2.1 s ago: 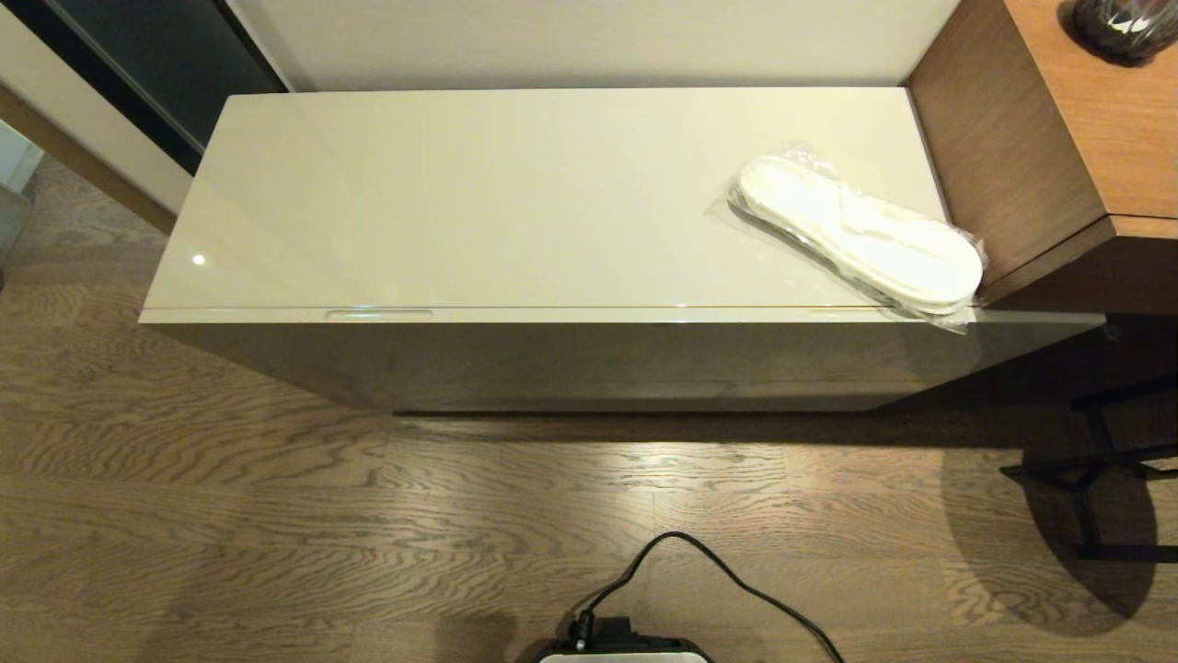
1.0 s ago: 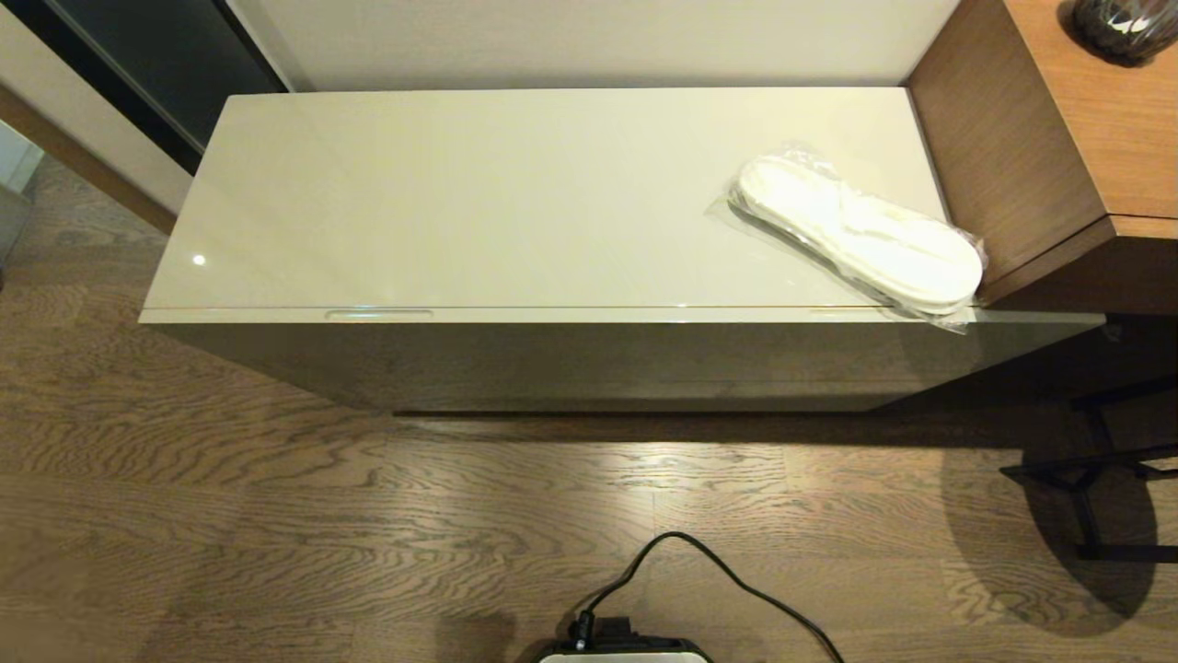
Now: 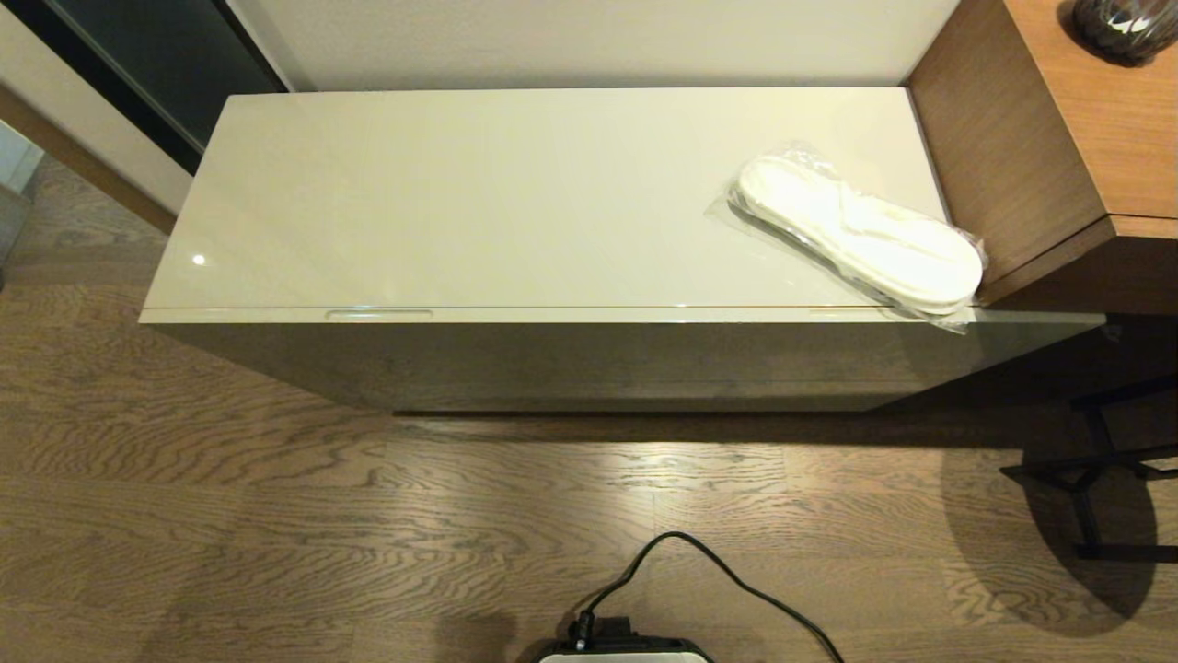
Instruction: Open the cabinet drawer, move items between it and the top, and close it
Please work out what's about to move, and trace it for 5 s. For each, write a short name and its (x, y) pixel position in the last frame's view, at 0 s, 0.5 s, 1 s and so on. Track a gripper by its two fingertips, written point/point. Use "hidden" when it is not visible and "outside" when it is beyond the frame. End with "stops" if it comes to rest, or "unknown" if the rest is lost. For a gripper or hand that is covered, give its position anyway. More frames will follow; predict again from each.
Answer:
glossy cream cabinet drawer: (622, 343) (622, 364) (622, 405) stops
plastic-wrapped white slippers: (856, 236) (866, 257) (880, 301) (882, 304) (882, 304) (882, 304) (882, 304) (882, 304) (882, 304) (881, 303) (879, 288)
robot's left gripper: outside outside outside outside outside outside (126, 296)/(131, 294) (270, 336)/(274, 335) (326, 349)/(329, 348) (337, 351)/(341, 350) (343, 367)/(347, 366)
robot's right gripper: outside outside outside outside outside outside outside (915, 399)/(918, 400) (868, 421)/(871, 422) (865, 388)/(867, 389) (875, 363)/(877, 363)

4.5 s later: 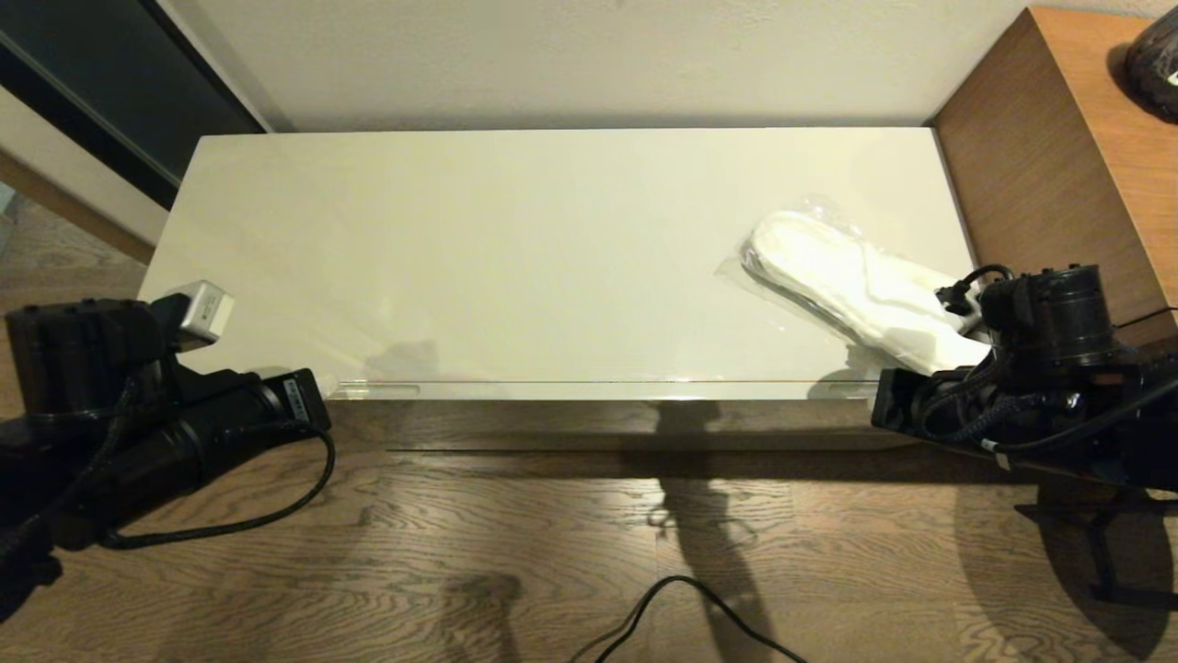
glossy cream cabinet drawer: (622, 407) (622, 407) (622, 407) (622, 407) (622, 407) (622, 407) (622, 413) (622, 437) (624, 484) (626, 526) (626, 532)
plastic-wrapped white slippers: (882, 304) (879, 289) stops
robot's left gripper: (337, 350)/(341, 350) (342, 366)/(346, 366) (355, 378)/(358, 378) (356, 347)/(360, 347) (355, 346)/(358, 345) (365, 357)/(368, 357) (369, 376)/(372, 375) (366, 460)/(369, 459) (335, 564)/(339, 563) (234, 629)/(238, 629) outside
robot's right gripper: (864, 391)/(866, 391) (874, 360)/(877, 360) (859, 376)/(861, 376) (854, 384)/(857, 384) (853, 397)/(856, 397) (851, 405)/(853, 405) (854, 426)/(857, 427) (894, 501)/(896, 502) (950, 567)/(953, 568) (1087, 653)/(1091, 652) (1124, 615)/(1127, 615)

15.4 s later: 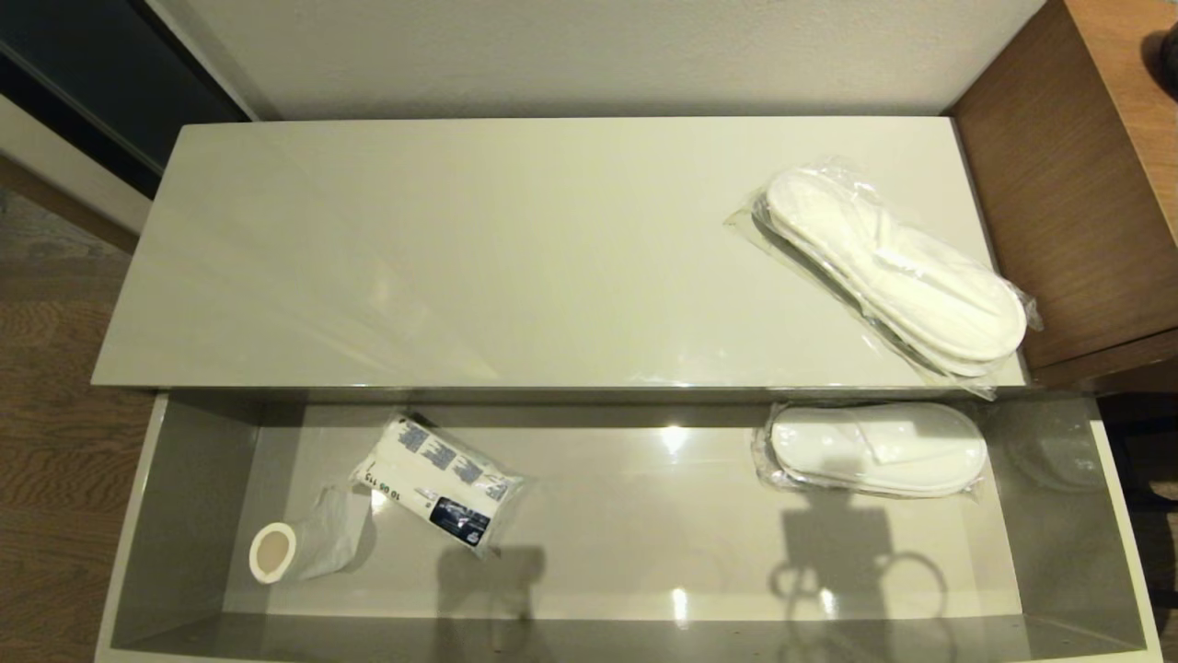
plastic-wrapped white slippers: (891, 273) (891, 273) (891, 273) (891, 273) (895, 273) (904, 273) (990, 295) (1044, 367) (1018, 484) (989, 593) (921, 591)
robot's right gripper: outside (1021, 355)/(1030, 347) (883, 343)/(939, 305) (845, 303)/(928, 262) (831, 317)/(908, 283) (852, 310)/(899, 288) (958, 306)/(975, 299) (1091, 378)/(1109, 367) (1119, 573)/(1129, 554) (1064, 658)/(1068, 635) (974, 644)/(977, 623)

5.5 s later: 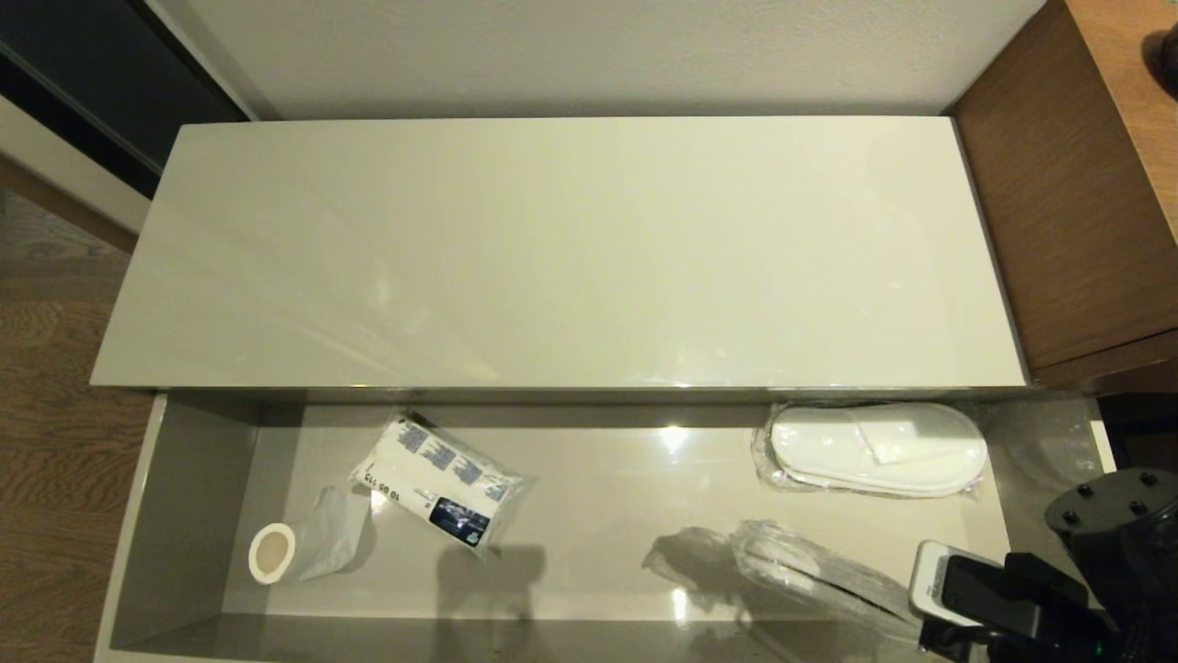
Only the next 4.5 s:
plastic-wrapped white slippers: (858, 589) (766, 565) stops
robot's right gripper: (913, 648)/(917, 623) (890, 656)/(916, 573) (1010, 537)/(1127, 501) outside outside outside outside outside outside outside

